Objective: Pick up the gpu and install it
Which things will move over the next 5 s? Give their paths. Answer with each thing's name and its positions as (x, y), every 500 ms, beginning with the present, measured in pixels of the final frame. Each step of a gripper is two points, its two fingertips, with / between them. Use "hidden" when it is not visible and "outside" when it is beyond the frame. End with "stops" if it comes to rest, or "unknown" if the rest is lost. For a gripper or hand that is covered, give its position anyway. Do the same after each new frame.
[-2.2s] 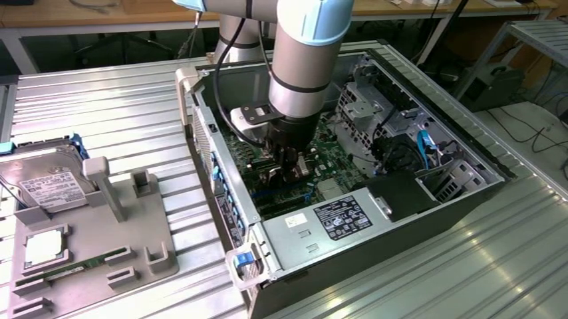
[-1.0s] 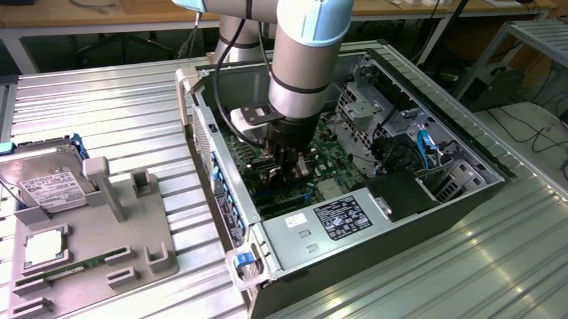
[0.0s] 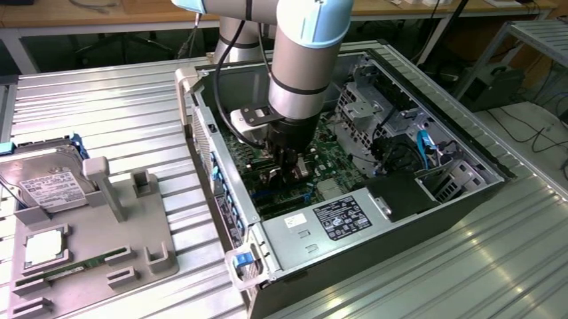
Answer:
gripper: (277, 177)/(282, 185) (277, 176)/(282, 185) (277, 171)/(284, 185) (278, 167)/(285, 181) (278, 163)/(286, 177) (279, 160)/(287, 173) (280, 157)/(288, 171) (282, 162)/(285, 167) stops

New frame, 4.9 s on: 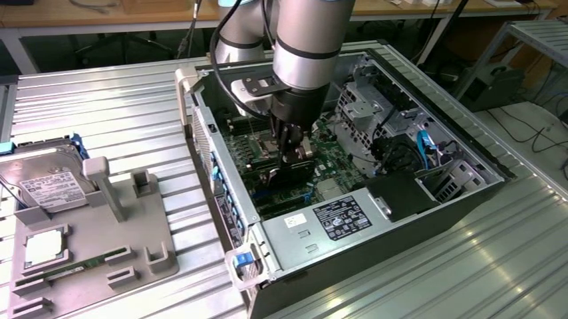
gripper: (284, 164)/(284, 164) (284, 164)/(284, 164) (281, 164)/(281, 165) (275, 166)/(275, 166) (270, 167)/(270, 167) (266, 168)/(266, 168) (264, 168)/(264, 168) (262, 167)/(262, 167) stops

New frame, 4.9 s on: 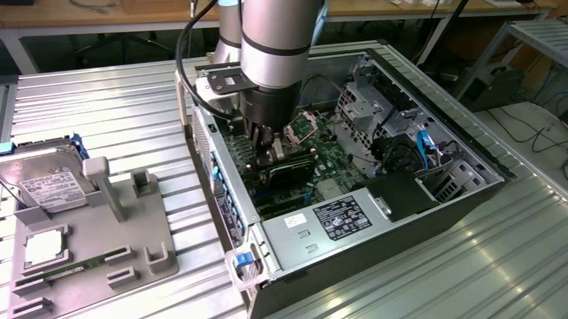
gripper: (258, 167)/(258, 168) (257, 167)/(257, 168) (256, 168)/(257, 168) (248, 174)/(248, 175) (245, 161)/(245, 162) (237, 160)/(237, 161) (237, 161)/(238, 161) stops

